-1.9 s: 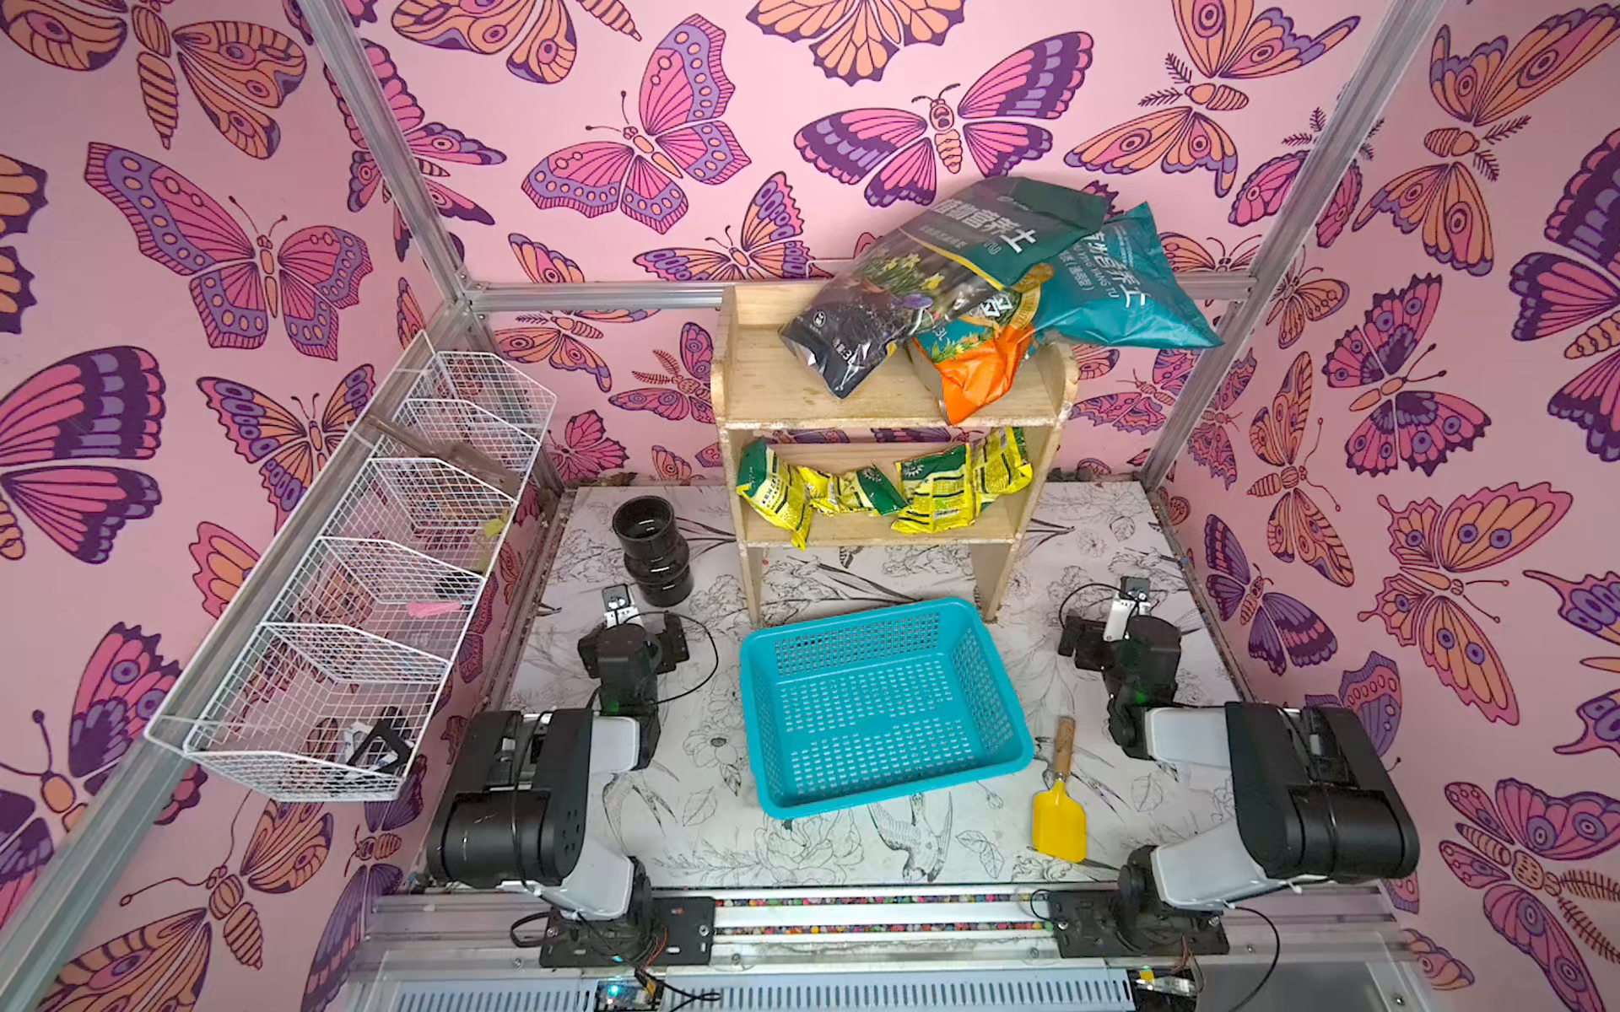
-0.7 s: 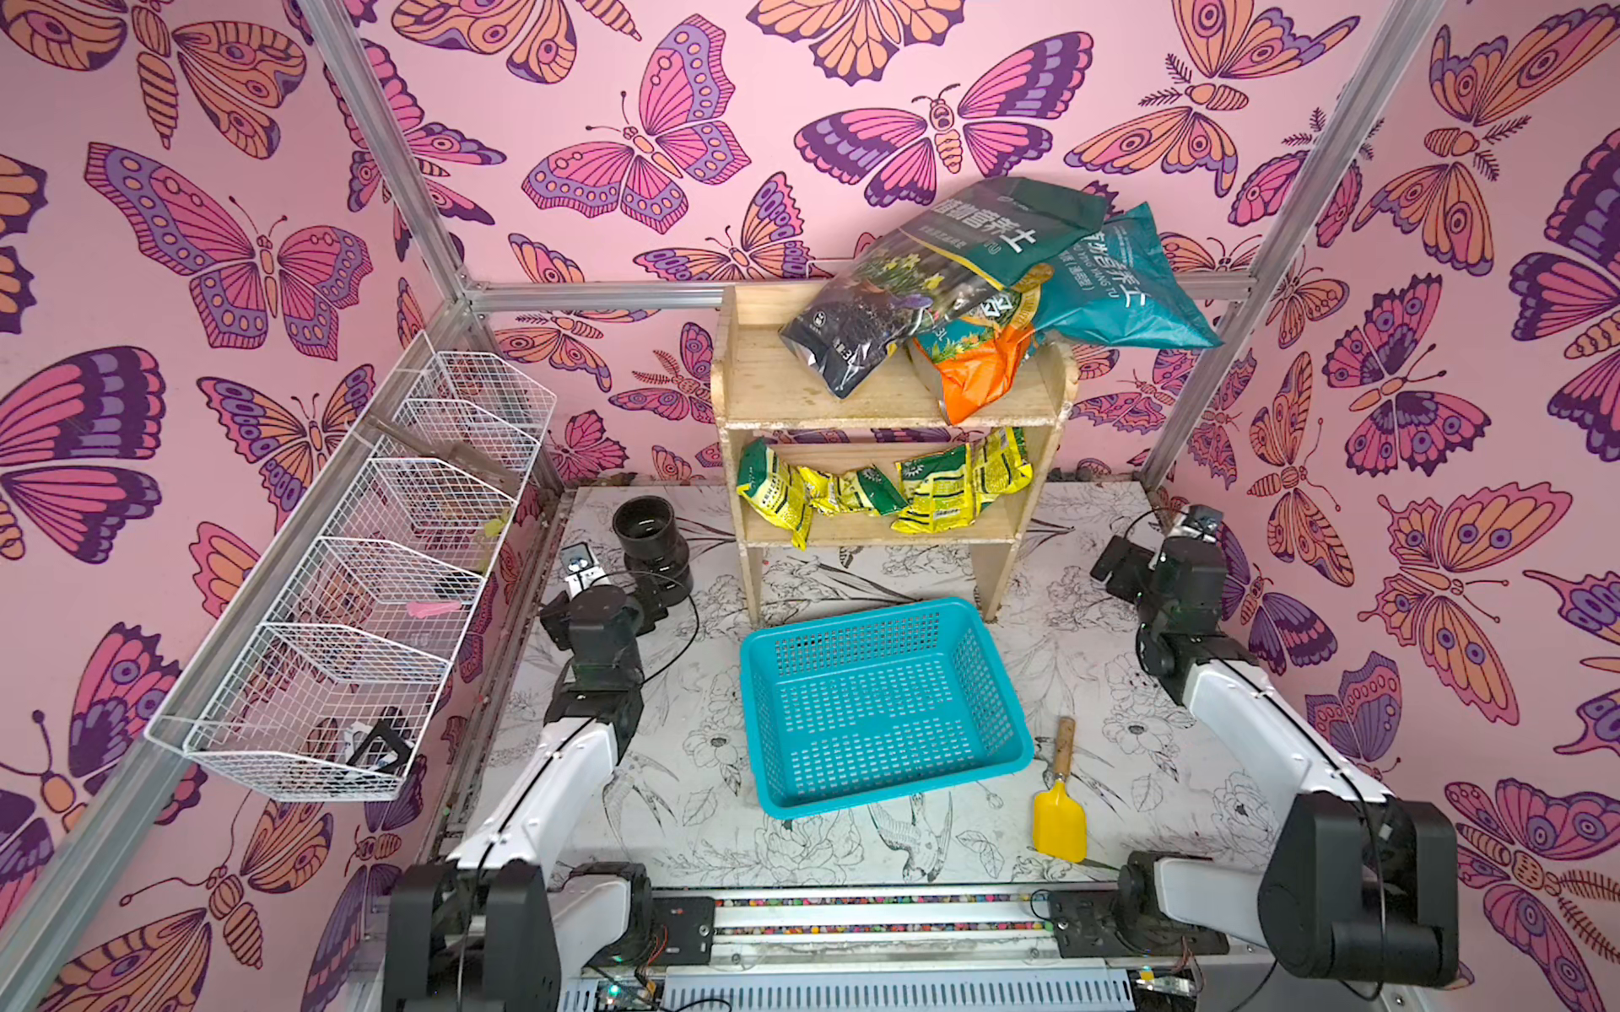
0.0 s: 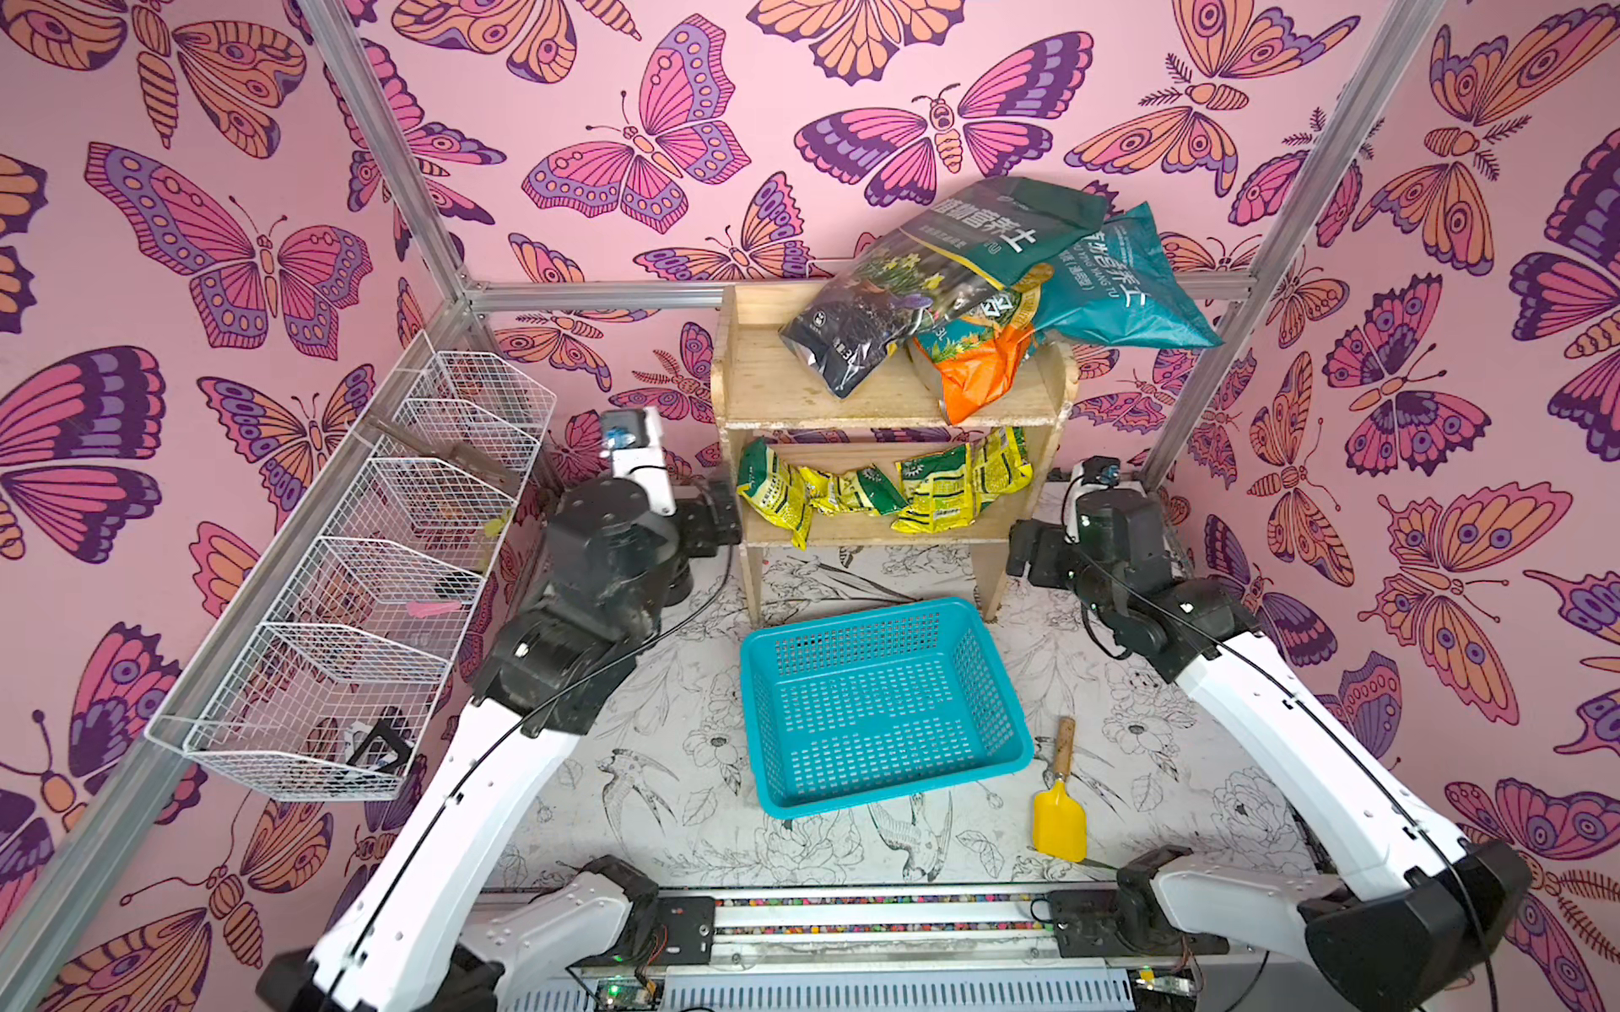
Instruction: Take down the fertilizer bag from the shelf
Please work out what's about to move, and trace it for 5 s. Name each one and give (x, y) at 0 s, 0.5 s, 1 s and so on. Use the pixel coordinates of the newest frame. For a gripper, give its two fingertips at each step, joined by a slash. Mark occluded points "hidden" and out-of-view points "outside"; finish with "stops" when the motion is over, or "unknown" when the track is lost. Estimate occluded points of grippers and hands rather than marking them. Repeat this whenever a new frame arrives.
dark green soil bag: (942, 268) (942, 268) (941, 266) (937, 268) (932, 270) (927, 278) (922, 285) (917, 284) (900, 276) (880, 285) (906, 367)
robot's left gripper: (637, 471)/(726, 467) (815, 354)/(898, 389) (822, 347)/(895, 387) (816, 335)/(869, 357) (834, 339)/(846, 343) (825, 356)/(838, 361) (817, 383)/(830, 387) (814, 394)/(828, 396) (812, 398)/(829, 400) (792, 431)/(879, 452) (684, 486)/(769, 493)
robot's right gripper: (1013, 532)/(1085, 540) (1004, 553)/(1079, 556) (1010, 557)/(1086, 558) (1017, 551)/(1095, 552) (999, 510)/(1074, 511) (930, 403)/(995, 402) (908, 345)/(964, 351) (868, 309)/(923, 327) (880, 296)/(888, 300) (863, 297)/(871, 298) (895, 391)/(904, 388)

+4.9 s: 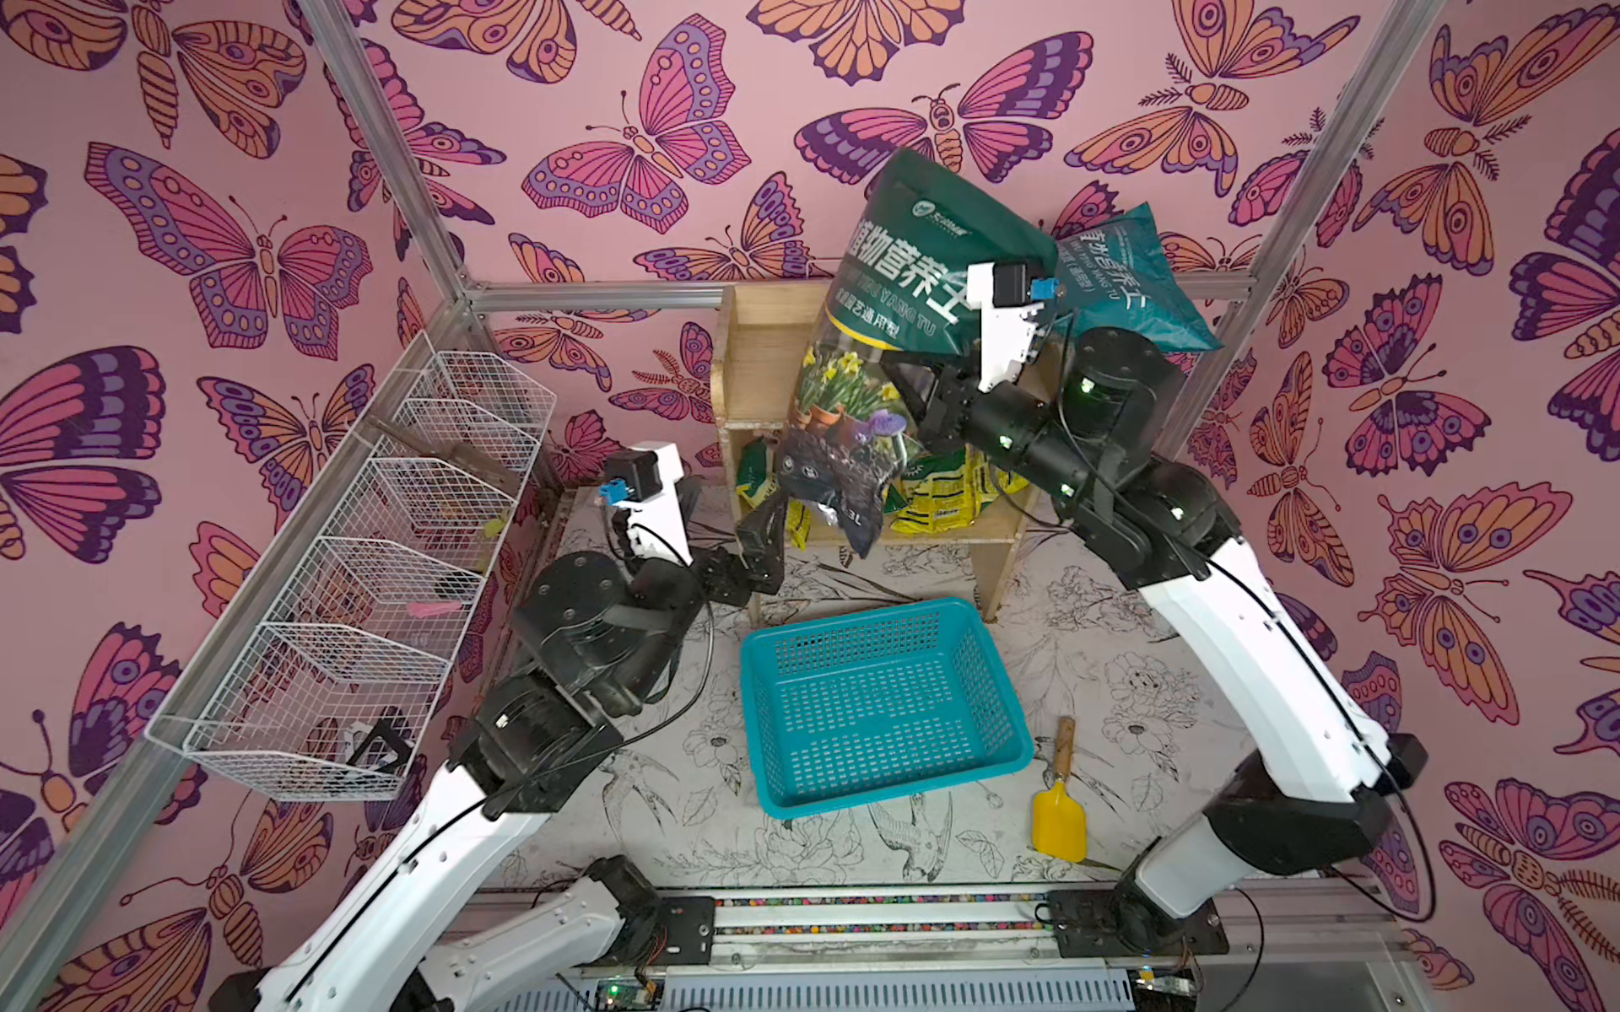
dark green soil bag: (901, 336) (923, 488) (944, 619) (947, 611) (960, 606) (997, 612) (1008, 612) stops
turquoise plastic basket: (883, 703) (883, 703) (883, 703) (883, 703) (893, 701) (914, 702) stops
robot's left gripper: (702, 482)/(788, 494) (717, 510)/(795, 508) (725, 527)/(799, 521) (733, 526)/(805, 521) (736, 531)/(808, 526) (745, 532)/(816, 528) (748, 527)/(821, 527) (767, 478)/(847, 494) (898, 379)/(979, 431) (961, 354)/(1031, 414) (981, 337)/(1039, 393)
robot's right gripper: (884, 354)/(893, 352) (904, 548)/(911, 543) (942, 631)/(950, 626) (944, 614)/(952, 608) (954, 627)/(962, 622) (1000, 615)/(1051, 611) (998, 585)/(1074, 582) (1047, 511)/(1137, 510) (1023, 533)/(1098, 532) (1049, 534)/(1125, 539) (1039, 537)/(1110, 540)

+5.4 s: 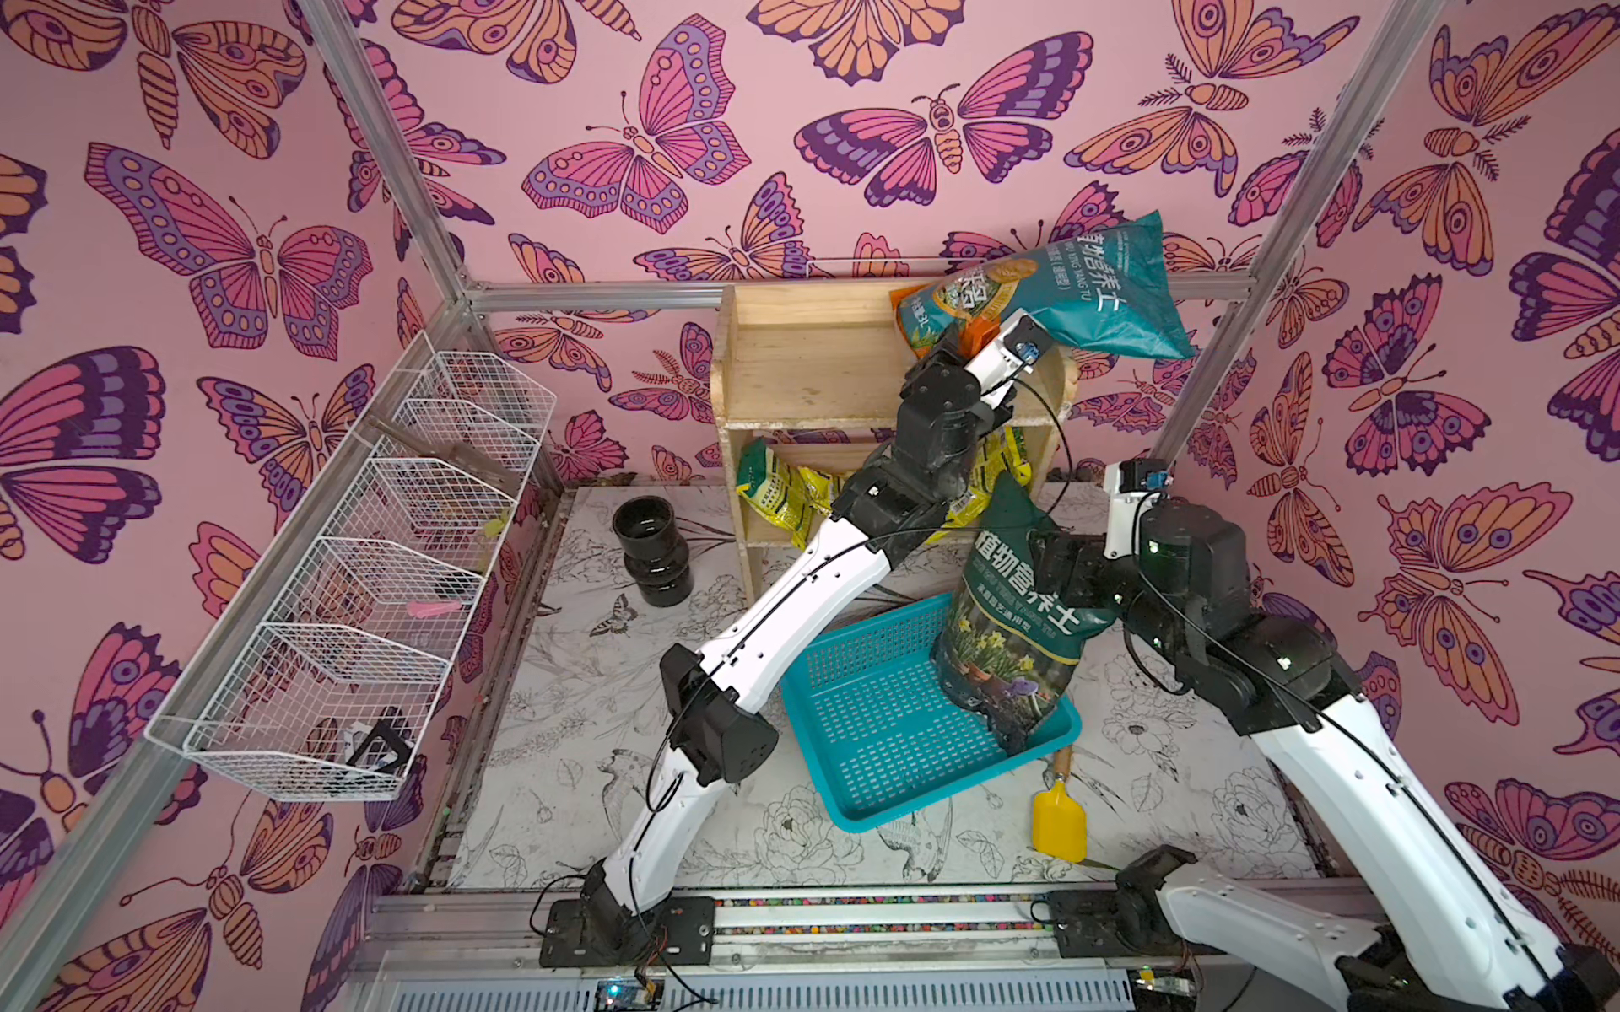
teal and orange soil bag: (1045, 306) (1039, 314) (1031, 325) (1019, 329) (1002, 330) (992, 333) (973, 331) (950, 330) (928, 334) (913, 385) (923, 498)
robot's left gripper: (952, 329)/(989, 356) (963, 343)/(969, 347) (957, 368)/(963, 373) (955, 370)/(962, 375) (943, 377)/(951, 381) (944, 378)/(952, 383) (941, 380)/(949, 384) (922, 385)/(948, 398) (816, 438)/(904, 473) (694, 486)/(787, 495) (652, 504)/(741, 494)
robot's right gripper: (1031, 537)/(1101, 540) (1045, 483)/(1112, 488) (1076, 398)/(1115, 427) (1080, 335)/(1082, 376) (1026, 305)/(1035, 351) (1015, 354)/(1035, 400) (998, 306)/(1016, 353) (983, 325)/(988, 336) (954, 314)/(963, 320) (912, 348)/(924, 349) (945, 504)/(957, 498)

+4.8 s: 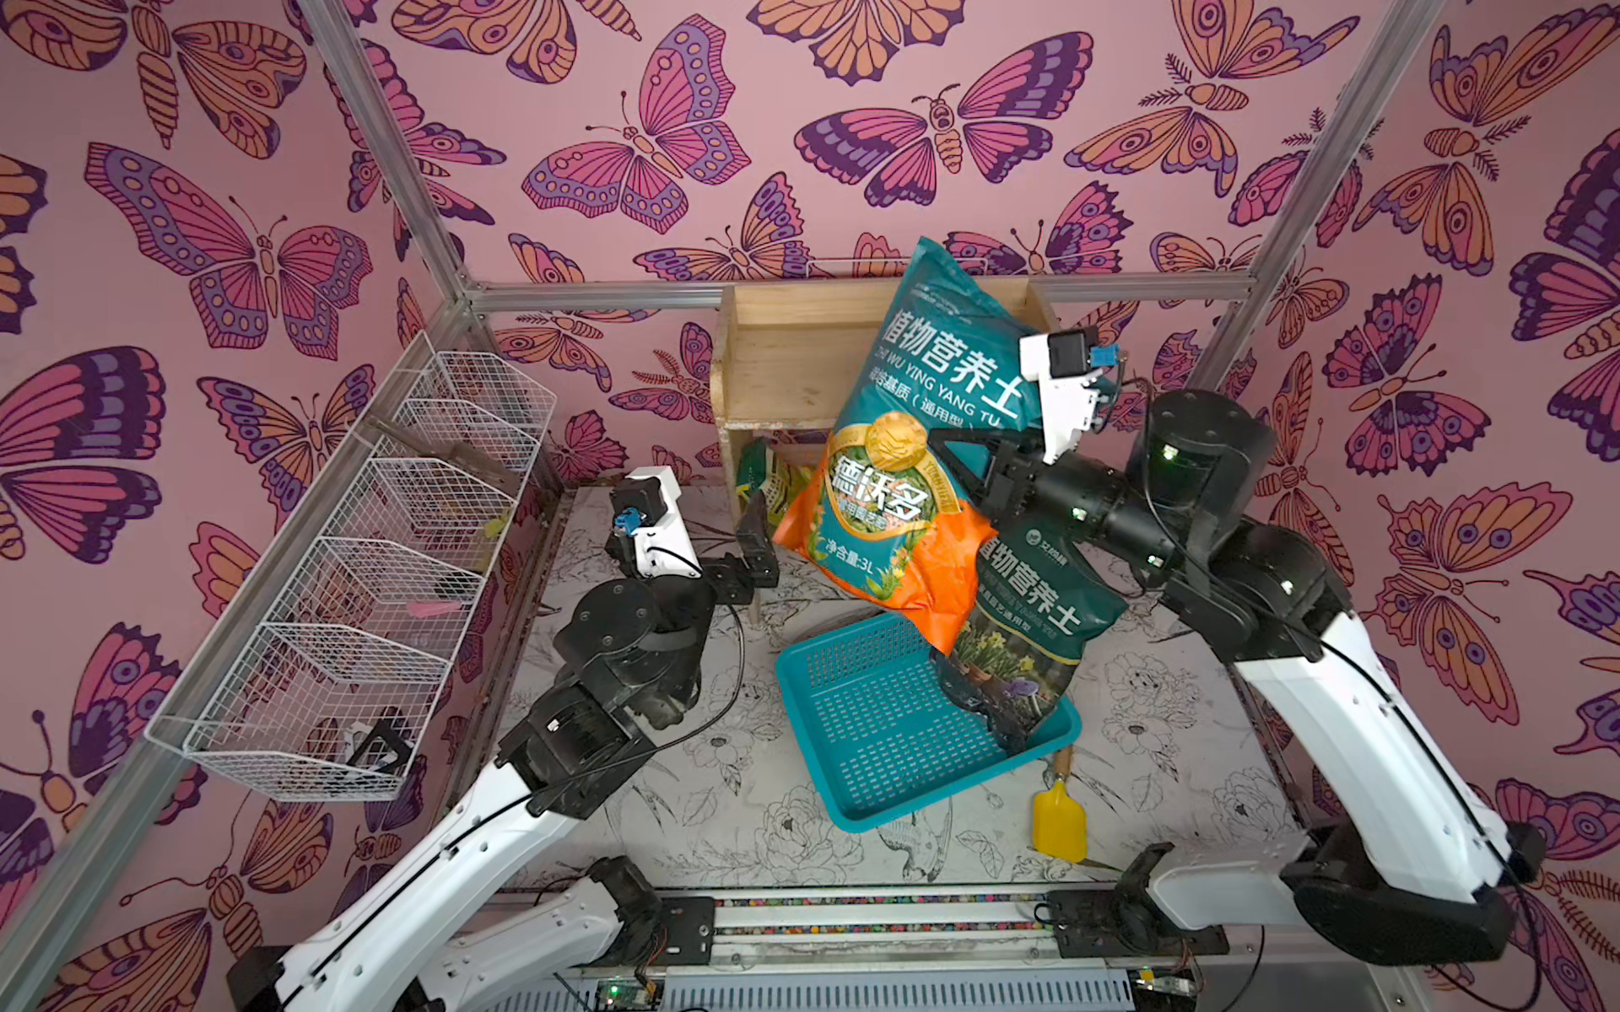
teal and orange soil bag: (916, 453) (934, 565) (945, 634) (948, 641) (943, 643) (944, 647) (941, 656) stops
robot's left gripper: (671, 496)/(761, 493) (656, 512)/(742, 500) (665, 513)/(750, 502) (669, 514)/(753, 503) (677, 514)/(760, 504) (674, 515)/(758, 503) (667, 526)/(750, 510) (666, 540)/(736, 521) (741, 543)/(791, 530) (744, 529)/(794, 510) (751, 505)/(786, 490)
robot's right gripper: (932, 433)/(944, 428) (916, 603)/(928, 596) (935, 627)/(947, 619) (935, 636)/(947, 629) (931, 639)/(944, 633) (938, 658)/(967, 646) (937, 604)/(1012, 586) (940, 544)/(1015, 524) (914, 581)/(976, 559) (925, 584)/(987, 563) (927, 584)/(990, 561)

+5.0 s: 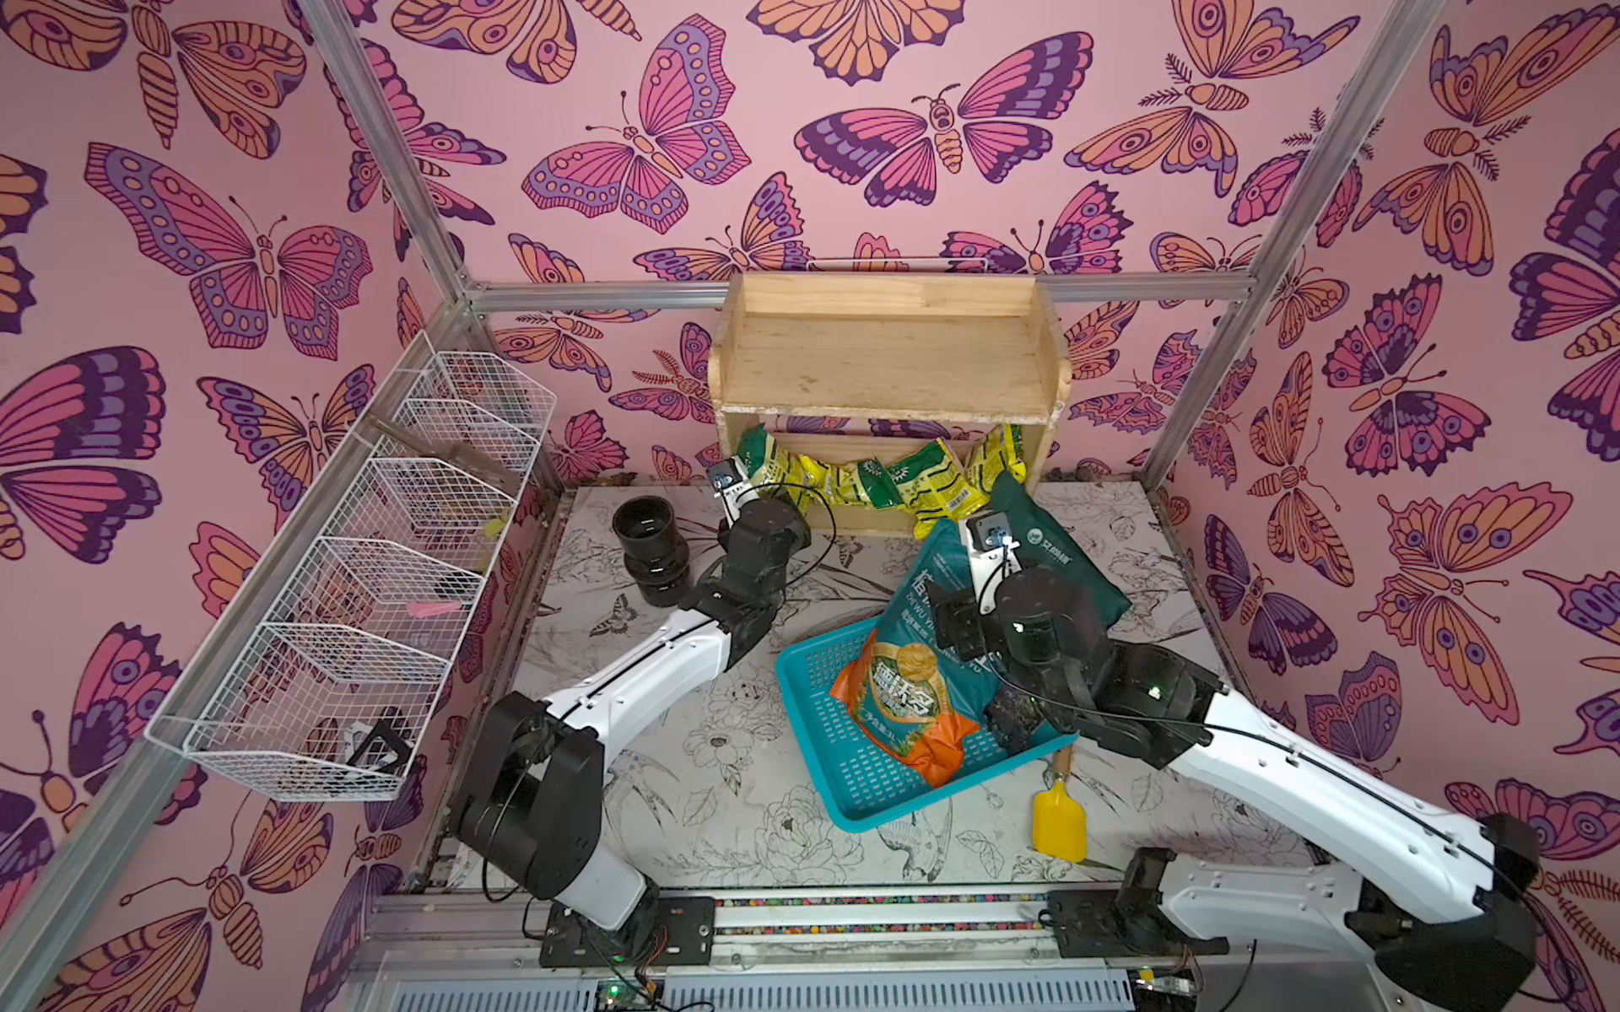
yellow and green fertilizer packet: (772, 476) (772, 478) (762, 496) (759, 534) (820, 625) (825, 645) (824, 685) (822, 710) stops
robot's left gripper: (751, 505)/(786, 490) (775, 497)/(784, 494) (756, 521)/(766, 520) (748, 556)/(758, 556) (806, 638)/(815, 641) (816, 656)/(825, 657) (795, 644)/(864, 654) (746, 602)/(821, 600) (773, 521)/(826, 519) (802, 525)/(840, 515) (803, 488)/(840, 472)

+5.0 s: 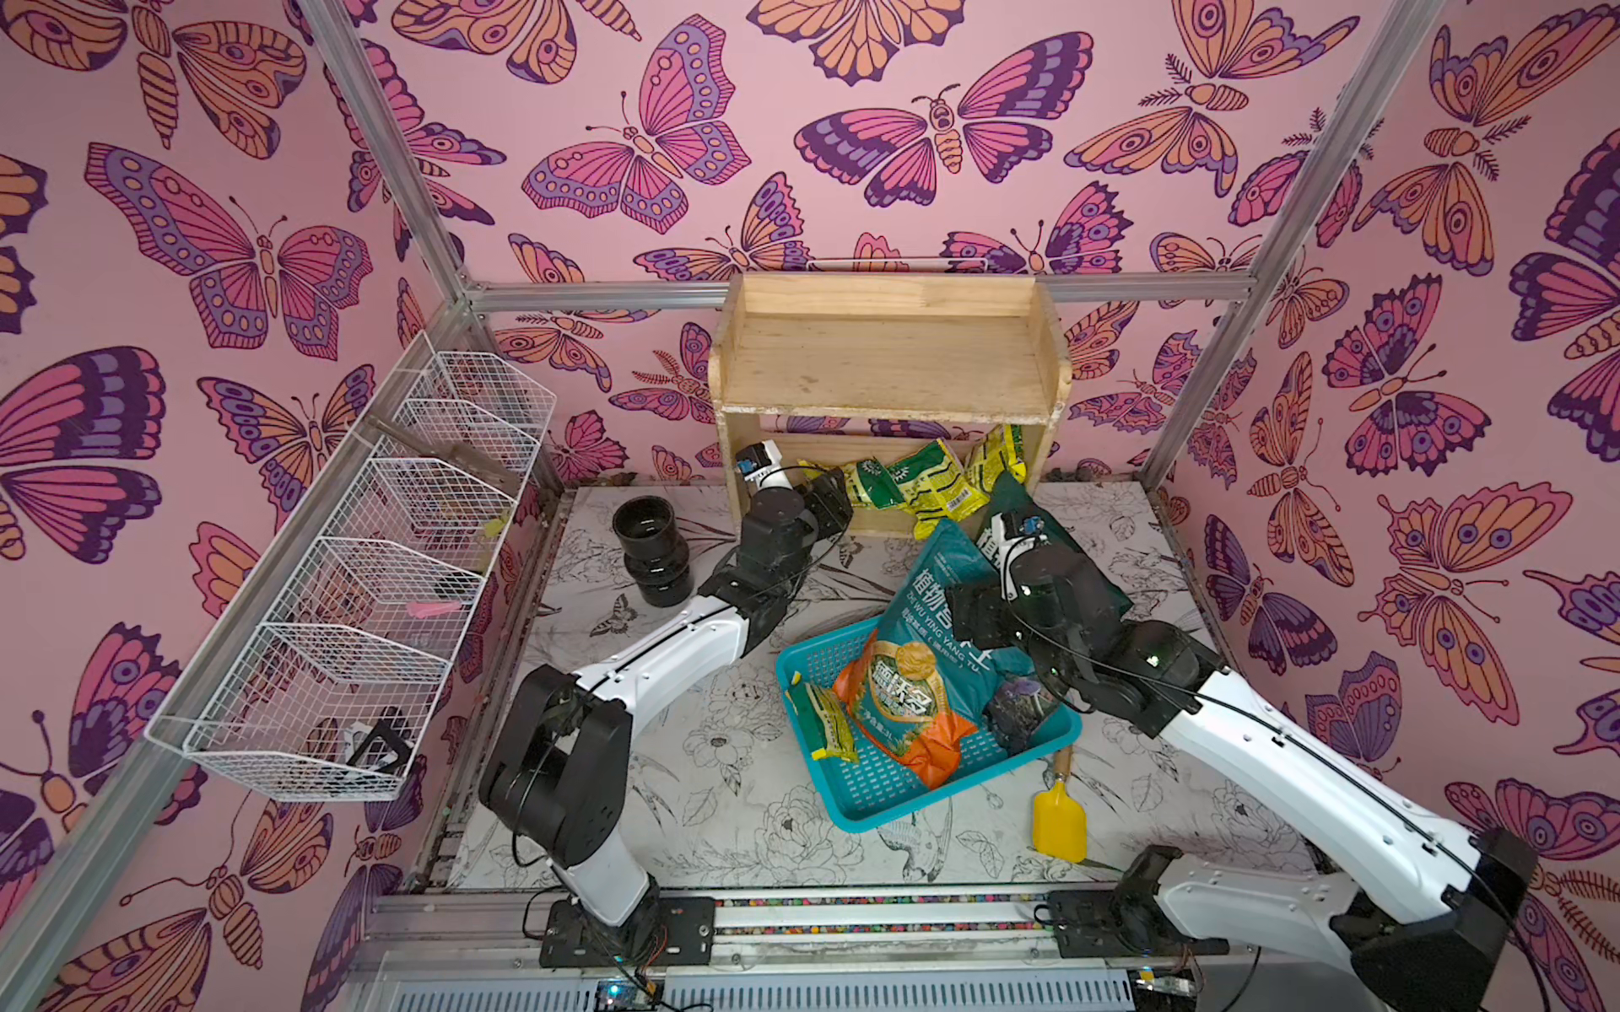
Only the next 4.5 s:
yellow and green fertilizer packet: (850, 483) (855, 483) (856, 488) (820, 496) (820, 574) (825, 660) (835, 673) (843, 681) (838, 685) (830, 691)
robot's left gripper: (806, 488)/(842, 471) (818, 495)/(850, 483) (837, 493)/(840, 493) (816, 483)/(819, 482) (805, 557)/(808, 557) (823, 631)/(826, 632) (833, 661)/(836, 661) (850, 671)/(852, 672) (848, 671)/(875, 681) (793, 585)/(870, 600)
robot's right gripper: (947, 591)/(1006, 584) (951, 589)/(1010, 582) (951, 592)/(1010, 585) (950, 591)/(1010, 584) (961, 585)/(1022, 579) (979, 578)/(1042, 574) stops

